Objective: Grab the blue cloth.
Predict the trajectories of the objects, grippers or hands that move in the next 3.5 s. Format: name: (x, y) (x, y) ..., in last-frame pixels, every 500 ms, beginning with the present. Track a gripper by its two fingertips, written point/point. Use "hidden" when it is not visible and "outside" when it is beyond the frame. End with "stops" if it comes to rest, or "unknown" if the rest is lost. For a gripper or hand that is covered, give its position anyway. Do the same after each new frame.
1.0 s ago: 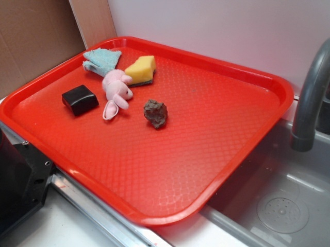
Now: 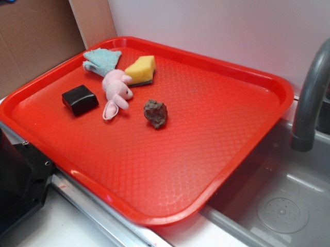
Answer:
blue cloth: (102, 61) (102, 61) (102, 61) (103, 61) (105, 61) (108, 61) (107, 62) (120, 37)
robot's right gripper: (18, 9)/(60, 1) (57, 31)/(96, 16) (80, 55)/(113, 41) (84, 71)/(114, 59) (90, 75)/(115, 65) (101, 73)/(112, 69) (105, 68)/(115, 66) (119, 38)/(130, 39)

